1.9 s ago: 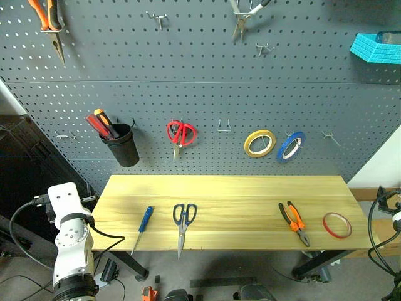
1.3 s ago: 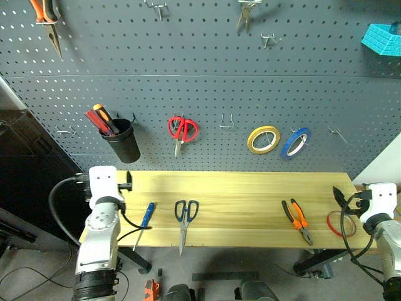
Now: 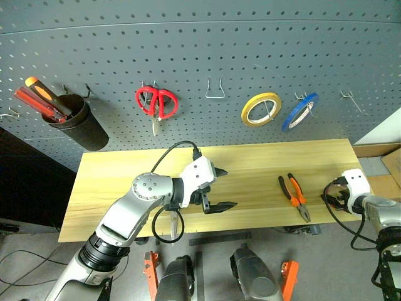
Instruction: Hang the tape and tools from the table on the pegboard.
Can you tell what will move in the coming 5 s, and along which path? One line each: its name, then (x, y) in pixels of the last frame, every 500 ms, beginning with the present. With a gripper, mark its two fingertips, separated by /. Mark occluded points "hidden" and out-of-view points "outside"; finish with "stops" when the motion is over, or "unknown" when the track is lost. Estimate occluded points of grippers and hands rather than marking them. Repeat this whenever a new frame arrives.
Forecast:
red tape roll: (348, 196) (348, 196) (375, 164) (371, 103) (348, 105) (329, 102) (325, 101) (323, 101) (322, 101) (320, 102) (328, 106)
orange and black pliers: (295, 196) (296, 198) (293, 194) (289, 192) (287, 191) (286, 191) (286, 190) (284, 190) (284, 189) (284, 189) (250, 167)
blue-handled scissors: (175, 212) (175, 213) (172, 212) (170, 212) stops
blue screwdriver: hidden hidden (127, 215) (122, 219) (120, 221) (120, 221) hidden hidden hidden hidden (122, 219)
left gripper: (238, 204)/(229, 173) (242, 204)/(232, 173) (261, 196)/(250, 162) (268, 187)/(256, 155) (268, 170)/(252, 139) (248, 170)/(234, 141) (223, 194)/(217, 164) (220, 202)/(215, 173) (220, 203)/(216, 173) (214, 204)/(207, 175) (185, 185)/(168, 165)
right gripper: (321, 196)/(348, 191) (333, 196)/(340, 194) (351, 169)/(357, 168) (346, 109)/(352, 107) (328, 109)/(335, 107) (295, 150)/(326, 145) (267, 182)/(295, 177) (276, 192)/(295, 188) (285, 197)/(293, 194) (285, 196)/(293, 193) (249, 177)/(258, 173)

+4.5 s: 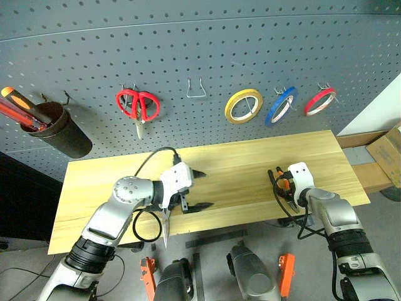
red tape roll: (320, 102) (328, 106) (319, 114) (316, 114) (314, 113) (317, 112) (322, 114) (324, 117) (325, 117) (321, 117) (326, 117)
orange and black pliers: (284, 189) (250, 167) (223, 113) (195, 68) (185, 60) (177, 63) (181, 66) (192, 71) (203, 82) (211, 88) (212, 89)
blue screwdriver: hidden (122, 219) (123, 221) (121, 222) (121, 223) (121, 223) (125, 219) (128, 216) stops
left gripper: (214, 204)/(207, 175) (185, 185)/(168, 165) (179, 164)/(157, 147) (173, 150)/(148, 135) (172, 144)/(147, 129) (174, 138)/(148, 124) (176, 137)/(150, 123) (178, 136)/(151, 121) (180, 136)/(153, 120) (184, 136)/(157, 120) (179, 155)/(153, 145)
right gripper: (285, 196)/(293, 193) (249, 177)/(258, 173) (221, 129)/(232, 124) (194, 87)/(205, 82) (185, 81)/(196, 76) (178, 87)/(189, 82) (182, 89)/(192, 84) (192, 93)/(202, 90) (202, 104)/(211, 101) (207, 108)/(217, 107) (195, 136)/(221, 114)

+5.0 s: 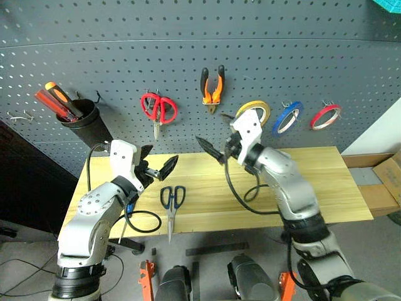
red tape roll: (326, 117) (333, 119) (337, 117) (341, 117) (341, 117) (345, 117) (343, 116) (341, 115) (340, 115) (336, 113) (341, 115)
orange and black pliers: (212, 89) (218, 88) (221, 85) (223, 85) (224, 84) (225, 82) (224, 82) (224, 82) (221, 82) (218, 82) (222, 82)
blue-handled scissors: (172, 209) (175, 207) (175, 206) (176, 205) (170, 194) (165, 177) (154, 123) (160, 117) (160, 114) (158, 110) (164, 112)
blue screwdriver: (128, 214) hidden (133, 208) (133, 207) hidden hidden (133, 206) (132, 206) (131, 207) hidden (132, 206)
left gripper: (179, 155)/(153, 145) (171, 210)/(144, 204) (178, 212)/(157, 208) (177, 212)/(168, 210) (170, 202)/(166, 201) (164, 189)/(159, 186) (156, 140)/(151, 136) (163, 134)/(158, 131) (171, 143)/(153, 138) (174, 164)/(145, 157) (142, 205)/(116, 201)
right gripper: (195, 136)/(221, 114) (209, 195)/(222, 167) (209, 216)/(218, 184) (214, 220)/(221, 187) (224, 205)/(231, 172) (232, 184)/(241, 150) (234, 170)/(244, 136) (232, 169)/(243, 135) (227, 162)/(240, 128) (224, 160)/(240, 128) (204, 192)/(220, 167)

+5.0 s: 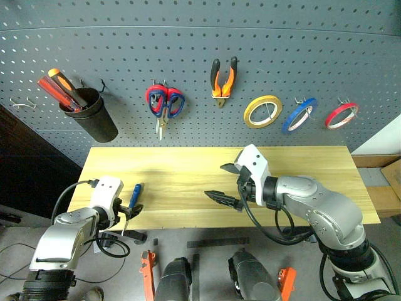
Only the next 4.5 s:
red tape roll: (341, 115) (341, 115) (340, 113) (344, 114) (345, 115) (347, 116) (347, 117) (341, 119) (336, 120) (333, 122)
orange and black pliers: (222, 82) (221, 82) (219, 81) (222, 81) (225, 81) (228, 81) (229, 81) (225, 85) (221, 89) (220, 93)
blue-handled scissors: (164, 112) (164, 110) (162, 109) (164, 109) (167, 109) (170, 109) (171, 108) (169, 112) (168, 116) (168, 119)
blue screwdriver: (132, 206) (130, 207) (127, 208) (116, 182) (104, 145) (87, 105) (82, 86) (88, 94) (94, 103) (99, 108)
left gripper: (142, 205)/(116, 201) (147, 199)/(122, 195) (132, 206)/(125, 204) (122, 177)/(116, 176) (111, 142)/(103, 141) (95, 103)/(86, 104) (86, 69)/(64, 72) (136, 104)/(113, 99) (186, 139)/(163, 126) (198, 163)/(175, 149)
right gripper: (204, 192)/(220, 167) (200, 193)/(216, 167) (202, 189)/(217, 162) (195, 177)/(209, 145) (196, 169)/(211, 134) (198, 161)/(212, 125) (200, 154)/(214, 117) (216, 159)/(234, 129) (233, 165)/(253, 140) (244, 169)/(267, 150)

